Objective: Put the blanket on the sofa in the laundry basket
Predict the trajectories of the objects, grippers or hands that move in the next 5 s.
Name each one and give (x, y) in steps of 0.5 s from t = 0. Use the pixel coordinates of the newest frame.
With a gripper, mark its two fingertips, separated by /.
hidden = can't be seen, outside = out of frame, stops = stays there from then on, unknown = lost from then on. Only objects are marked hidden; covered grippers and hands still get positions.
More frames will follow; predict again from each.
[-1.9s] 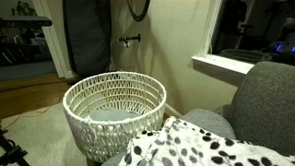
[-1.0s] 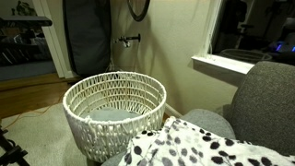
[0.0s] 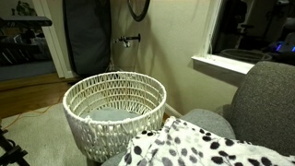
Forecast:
black robot gripper: outside (68, 6)/(74, 15) (81, 19)/(89, 28) (84, 32)/(95, 40) (85, 36)/(96, 43) (88, 48)/(99, 53) (95, 65)/(106, 68) (104, 82)/(113, 83) (116, 94)/(125, 92) (126, 96)/(133, 94) (135, 96)/(141, 94)

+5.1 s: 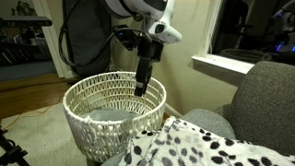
black robot gripper: (137, 96)/(143, 94) (138, 103)/(143, 100) (138, 109)/(142, 106) (139, 114)/(142, 111) (140, 116)/(142, 112) (144, 122)/(146, 117) (150, 128)/(148, 123) (157, 131)/(155, 125) (159, 132)/(157, 126) (162, 133)/(158, 127) (164, 135)/(160, 129)

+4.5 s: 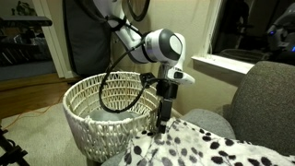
white leaf-patterned blanket: (194, 150) (194, 150) (194, 150) (194, 150) (194, 150) (194, 149) (195, 147) (195, 143) (194, 138) (194, 133) (194, 128)
black robot gripper: (162, 133)/(158, 127) (164, 136)/(160, 129) (167, 138)/(163, 130) (165, 139)/(162, 134) (164, 138)/(163, 136) (168, 136)/(167, 134) (174, 122)/(174, 120) (174, 111)/(174, 109) (170, 96)/(171, 95) (172, 84)/(172, 82) (174, 71)/(174, 69)

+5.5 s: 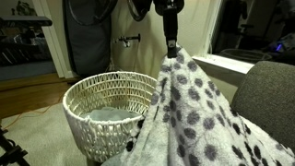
white leaf-patterned blanket: (193, 124) (190, 120) (186, 119) (182, 117) (177, 117) (172, 116) (168, 116) (166, 115) (163, 115) stops
black robot gripper: (172, 58)/(172, 56) (167, 51)/(167, 49) (157, 49)/(157, 47) (146, 47)/(146, 46) (138, 44)/(138, 43) (130, 41)/(130, 40) (123, 38)/(123, 37) (118, 35)/(118, 35) (114, 33)/(114, 33) (111, 32)/(111, 31) (111, 30)/(110, 30)

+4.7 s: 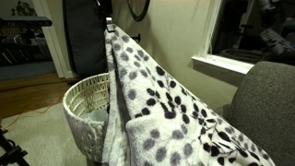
white leaf-patterned blanket: (162, 114) (162, 114) (163, 115) (163, 116) (164, 121) (177, 138) stops
black robot gripper: (111, 32)/(111, 31) (111, 29)/(110, 29) (110, 30)/(109, 30) (111, 33)/(110, 33) (111, 38)/(104, 40) (115, 30)/(103, 36) (126, 30)/(112, 40) (134, 43)/(121, 52) (132, 51)/(123, 61) (129, 61)/(124, 72) (126, 77)/(124, 85)

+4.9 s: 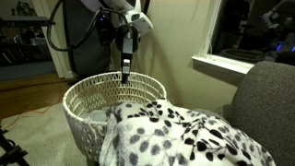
black robot gripper: (126, 76)/(124, 83) (125, 87)/(127, 95) (124, 99)/(130, 107) (124, 115)/(134, 114) (131, 120)/(141, 117) (139, 122)/(148, 119) (148, 124)/(156, 121) (151, 133)/(161, 121) (151, 139)/(159, 127) (152, 136)/(155, 132) (147, 115)/(149, 113)

